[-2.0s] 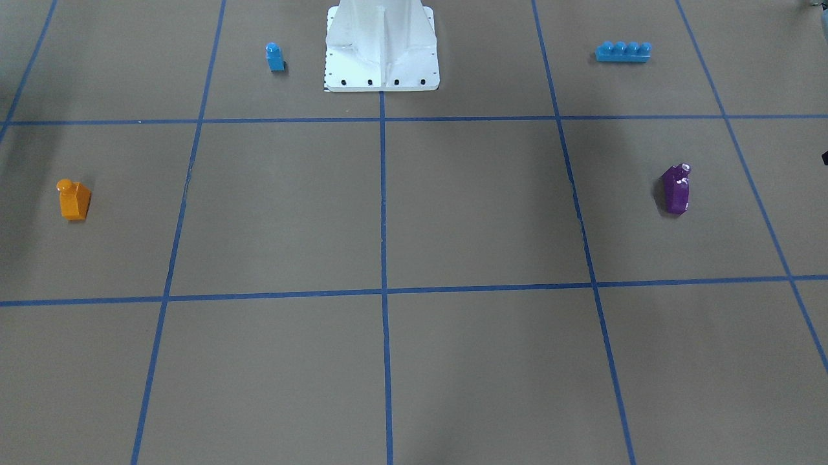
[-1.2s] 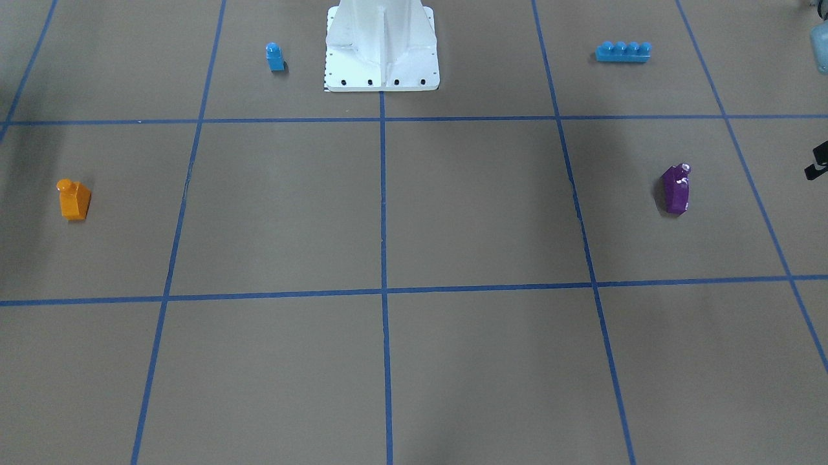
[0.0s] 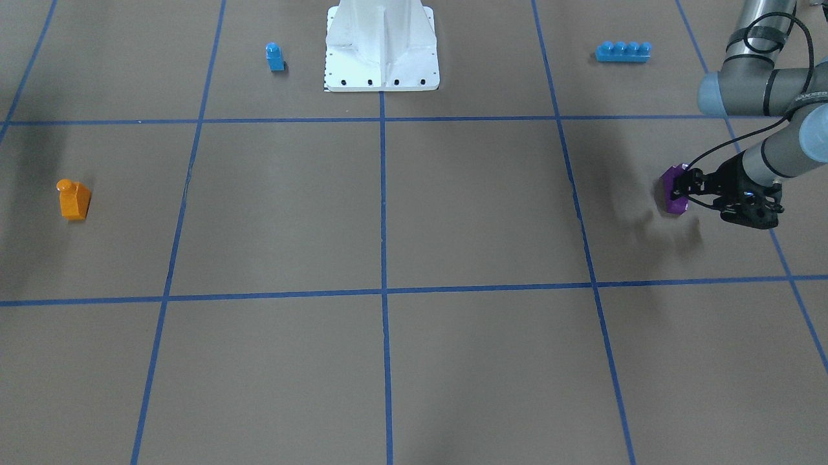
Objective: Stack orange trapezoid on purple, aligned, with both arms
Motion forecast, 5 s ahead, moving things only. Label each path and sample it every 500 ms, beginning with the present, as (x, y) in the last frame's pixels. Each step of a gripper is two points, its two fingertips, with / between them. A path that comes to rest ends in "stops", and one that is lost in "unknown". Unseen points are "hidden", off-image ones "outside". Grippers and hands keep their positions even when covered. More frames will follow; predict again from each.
purple trapezoid block: (675, 189) (669, 189) (663, 189) (657, 189) (530, 200) (430, 210) (392, 218) (389, 218) stops
robot's left gripper: (713, 207)/(673, 198) (696, 194)/(659, 185) (688, 175)/(667, 170) (661, 172)/(646, 170) (544, 176)/(528, 174) (421, 194)/(405, 193) (398, 198)/(382, 198) (394, 198)/(378, 197) (393, 196)/(376, 196) (397, 194)/(369, 194) (401, 197)/(361, 195)
robot's right gripper: outside outside outside outside outside outside outside outside outside outside (16, 202)/outside

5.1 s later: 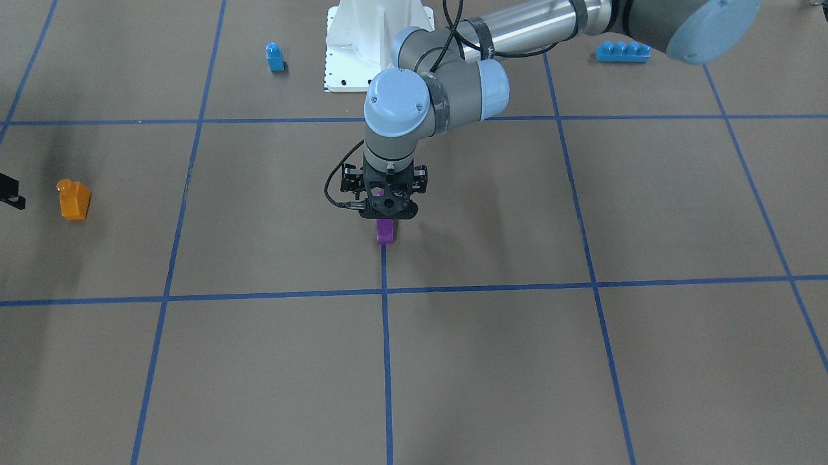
orange trapezoid block: (74, 200) (74, 200) (74, 200) (74, 200) (103, 199) (141, 196) (287, 177) (344, 176) (365, 183) (386, 190) (383, 194)
robot's left gripper: (402, 197)/(360, 195) (404, 197)/(359, 195) (404, 197)/(358, 195) (404, 196)/(358, 195) (405, 196)/(359, 195) (427, 195)/(381, 191) (487, 194)/(442, 186) (521, 194)/(477, 184) (530, 195)/(486, 185) stops
robot's right gripper: (24, 204)/outside (76, 208)/(28, 213) (91, 198)/(46, 204) (95, 196)/(57, 201) (92, 194)/(75, 196) (158, 195)/(142, 196) (308, 177)/(291, 178) (384, 169)/(367, 170) (389, 181)/(373, 181) (395, 192)/(379, 193) (393, 197)/(376, 198)

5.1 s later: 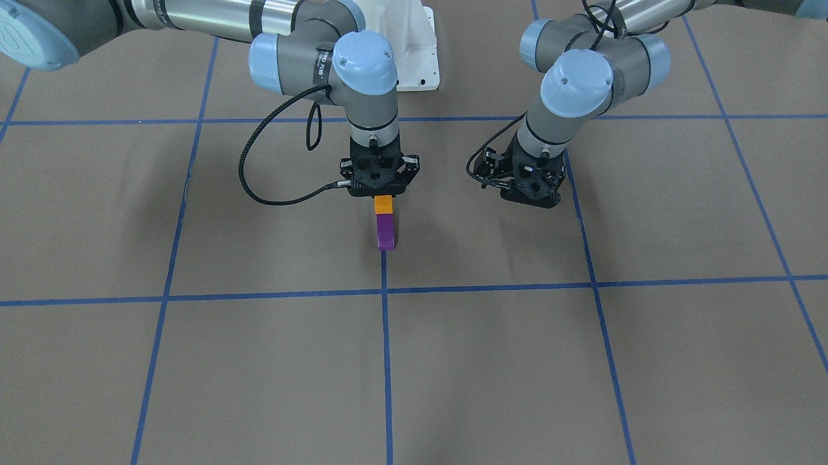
robot's left gripper: (529, 195)/(485, 185) (529, 195)/(485, 185) (529, 195)/(486, 185) (529, 194)/(486, 185) (529, 194)/(485, 185) (528, 194)/(484, 185) (527, 194)/(483, 185) (526, 194)/(483, 184) (526, 192)/(482, 182) (572, 184)/(526, 174) (713, 184)/(663, 169)
robot's right gripper: (393, 198)/(376, 198) (390, 200)/(373, 201) (388, 203)/(371, 203) (387, 204)/(371, 205) (387, 204)/(371, 204) (390, 203)/(374, 202) (391, 205)/(374, 203) (390, 205)/(374, 204) (402, 203)/(360, 199) (325, 204)/(279, 198) (145, 227)/(94, 227)

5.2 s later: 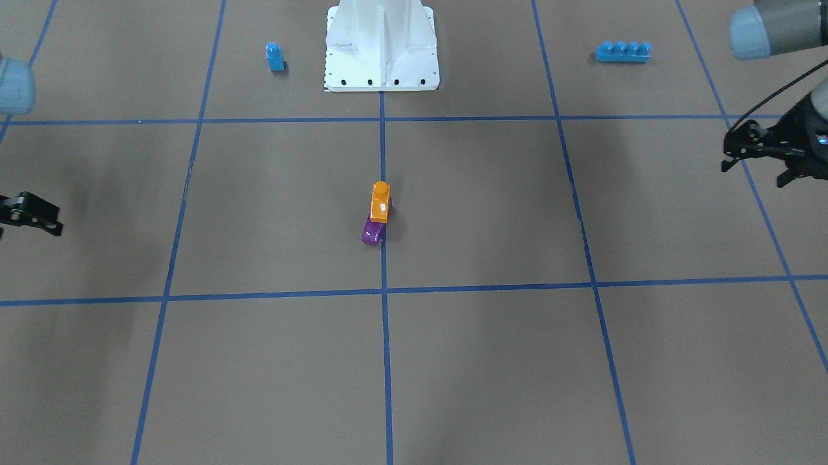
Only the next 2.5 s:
robot's left gripper: (775, 184)/(723, 169) outside/(812, 158) outside/(818, 154) outside/(819, 155) outside/(821, 158) outside/(823, 160)
robot's right gripper: (64, 230)/(9, 233) outside outside outside outside outside

